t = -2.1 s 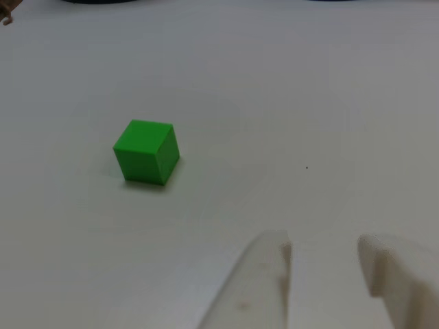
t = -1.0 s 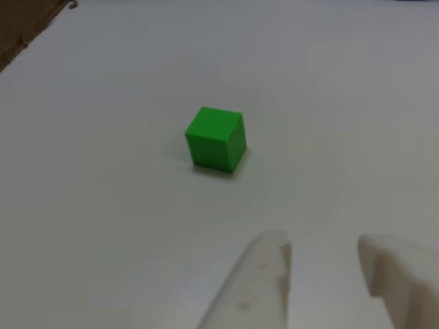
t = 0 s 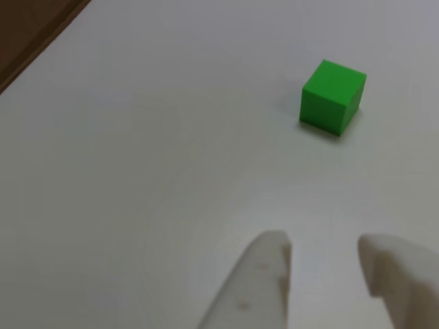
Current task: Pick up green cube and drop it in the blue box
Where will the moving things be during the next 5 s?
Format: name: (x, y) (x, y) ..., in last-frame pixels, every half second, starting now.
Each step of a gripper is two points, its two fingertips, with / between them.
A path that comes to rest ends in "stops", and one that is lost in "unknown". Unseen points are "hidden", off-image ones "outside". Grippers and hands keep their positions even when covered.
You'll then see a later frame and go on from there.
green cube: (333, 97) (333, 174) (348, 250) (381, 186) (372, 157) (350, 144) (324, 117) (287, 51) (281, 28) (320, 76) (349, 130)

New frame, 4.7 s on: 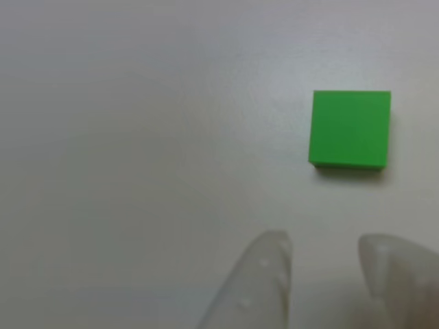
green cube: (350, 130) (349, 130) (370, 157) (390, 184) (403, 208) (404, 228) (405, 248) (391, 285) (400, 295) (435, 271) (425, 267)
white robot gripper: (281, 234)/(364, 239) (281, 234)/(372, 237) (281, 234)/(398, 236) (281, 234)/(424, 235) (281, 234)/(438, 235) stops

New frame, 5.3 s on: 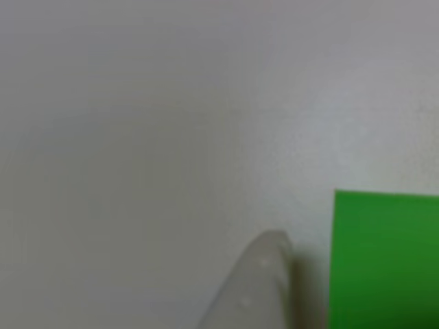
green cube: (409, 267) (368, 263) stops

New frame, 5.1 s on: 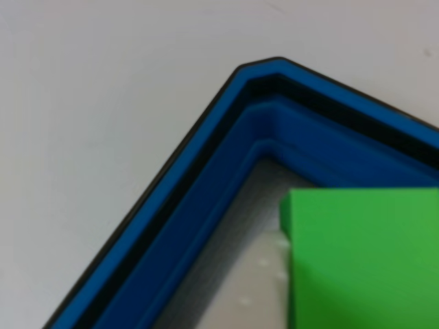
green cube: (368, 263) (366, 260) (364, 259) (352, 251) (332, 238) (312, 225) (306, 178) (307, 139) (309, 122) hidden hidden
white robot gripper: (281, 234)/(435, 232) (281, 234)/(437, 232) (281, 234)/(438, 232) (281, 234)/(423, 234) (281, 234)/(396, 235) (281, 234)/(370, 237) (281, 234)/(364, 238) stops

